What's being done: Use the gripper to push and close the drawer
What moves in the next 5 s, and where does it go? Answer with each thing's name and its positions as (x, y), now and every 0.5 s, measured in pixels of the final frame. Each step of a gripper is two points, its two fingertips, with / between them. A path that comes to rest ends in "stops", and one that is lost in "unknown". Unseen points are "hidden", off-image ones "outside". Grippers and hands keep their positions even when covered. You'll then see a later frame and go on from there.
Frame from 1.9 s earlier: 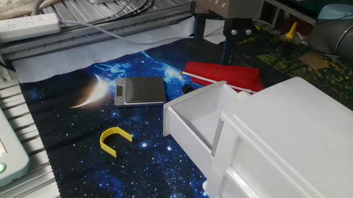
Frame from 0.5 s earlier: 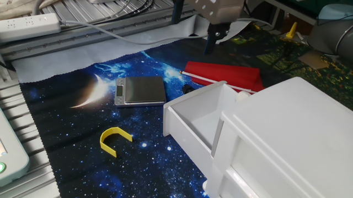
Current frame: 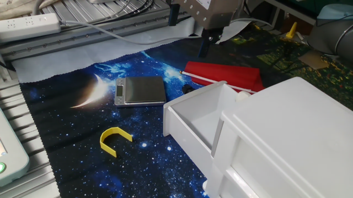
robot gripper: (172, 25)/(201, 57) (168, 28)/(197, 60) (162, 32)/(189, 66) (160, 36)/(188, 69) (158, 38)/(186, 71) (154, 37)/(183, 71) (152, 41)/(180, 74) (149, 39)/(179, 72) (153, 36)/(183, 69) (154, 36)/(184, 68) (151, 40)/(183, 68)

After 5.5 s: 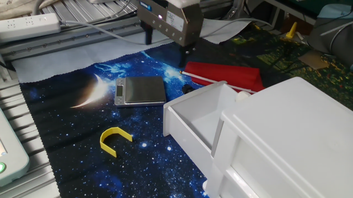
white plastic drawer: (206, 124) (206, 124) (206, 124) (206, 124) (206, 124) (207, 124) (207, 124) (208, 126) (213, 131) (214, 133) (216, 135)
robot gripper: (148, 44)/(181, 67) (153, 56)/(184, 75) (152, 62)/(178, 83) (151, 56)/(176, 79) (152, 61)/(178, 85) (155, 65)/(180, 91) (158, 68)/(183, 95) (160, 70)/(186, 97) (161, 72)/(190, 101) (157, 69)/(186, 97) (153, 65)/(183, 93)

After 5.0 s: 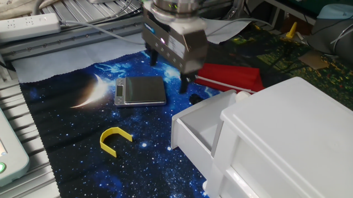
white plastic drawer: (216, 135) (216, 135) (216, 135) (216, 135) (224, 142) (233, 150) (244, 161) (250, 168) stops
white plastic cabinet: (287, 157) (287, 157) (287, 157) (287, 157) (287, 157) (287, 157) (290, 160) (292, 162) stops
small white bottle: (243, 100) (243, 100) (243, 100) (243, 100) (243, 100) (243, 100) (246, 103) (249, 106) stops
robot gripper: (153, 65)/(183, 93) (145, 63)/(175, 90) (146, 71)/(176, 97) (154, 83)/(186, 108) (163, 92)/(198, 117) (172, 99)/(209, 125) (180, 107)/(218, 133) (182, 111)/(221, 138) (173, 109)/(211, 136) (169, 113)/(207, 139) (167, 116)/(206, 143)

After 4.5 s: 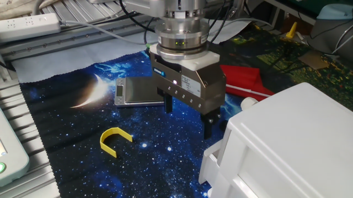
robot gripper: (169, 113)/(207, 139) (167, 116)/(206, 143) (151, 94)/(186, 119) (146, 84)/(180, 111) (142, 78)/(175, 106) (137, 78)/(169, 109) (136, 100)/(169, 134) (149, 117)/(184, 153) (164, 121)/(202, 157) (168, 117)/(206, 153) (173, 118)/(211, 153)

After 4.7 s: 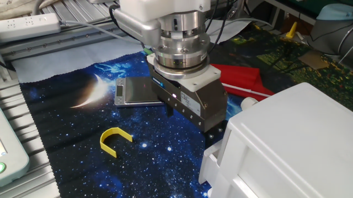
white plastic drawer: (250, 168) (253, 171) (257, 174) (261, 178) (264, 181) (266, 183) stops
robot gripper: (170, 115)/(208, 152) (175, 119)/(213, 154) (181, 124)/(218, 156) (184, 126)/(221, 158) (185, 129)/(223, 157) (173, 120)/(212, 145) (141, 95)/(180, 123) (120, 72)/(155, 104) (130, 59)/(162, 90) (141, 52)/(170, 83) (141, 51)/(170, 82)

